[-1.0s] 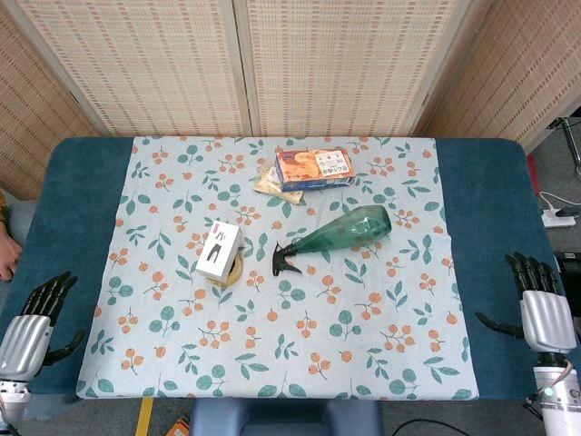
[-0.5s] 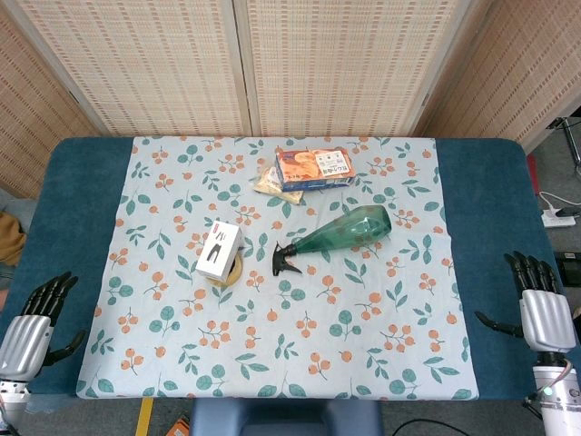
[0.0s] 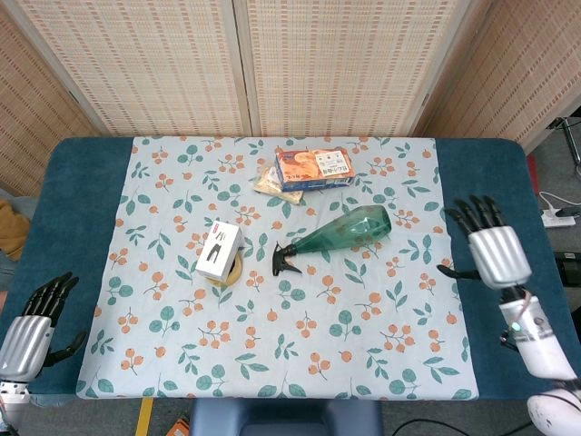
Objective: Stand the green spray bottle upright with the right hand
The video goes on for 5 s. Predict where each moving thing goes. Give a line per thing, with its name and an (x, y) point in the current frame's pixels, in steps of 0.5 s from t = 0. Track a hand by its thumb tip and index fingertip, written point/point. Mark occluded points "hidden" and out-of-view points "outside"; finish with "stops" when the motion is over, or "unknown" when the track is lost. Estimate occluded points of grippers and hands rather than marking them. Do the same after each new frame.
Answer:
green spray bottle: (340, 234) (340, 234) (340, 234) (340, 234) (340, 235) (340, 235) (336, 233) (329, 226) (327, 225) (332, 233) (325, 250)
right robot hand: (437, 266)/(445, 210) (352, 256)/(325, 213) (339, 259)/(314, 219) (328, 259)/(306, 221) (320, 257)/(300, 221) (315, 257)/(299, 225) (308, 251)/(295, 220) (299, 239)/(294, 205) (302, 230)/(309, 196) (321, 229)/(334, 202) (315, 246)/(327, 214)

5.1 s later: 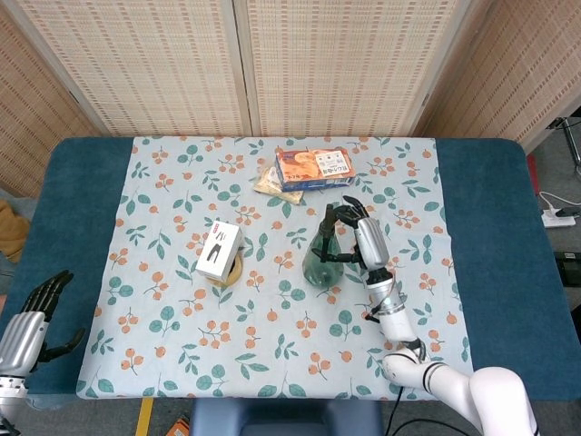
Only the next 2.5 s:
right robot hand: (312, 250)/(324, 216) (309, 257)/(321, 221) (307, 262)/(319, 227) (307, 272)/(313, 230) (320, 279)/(325, 222) (403, 289)/(409, 228)

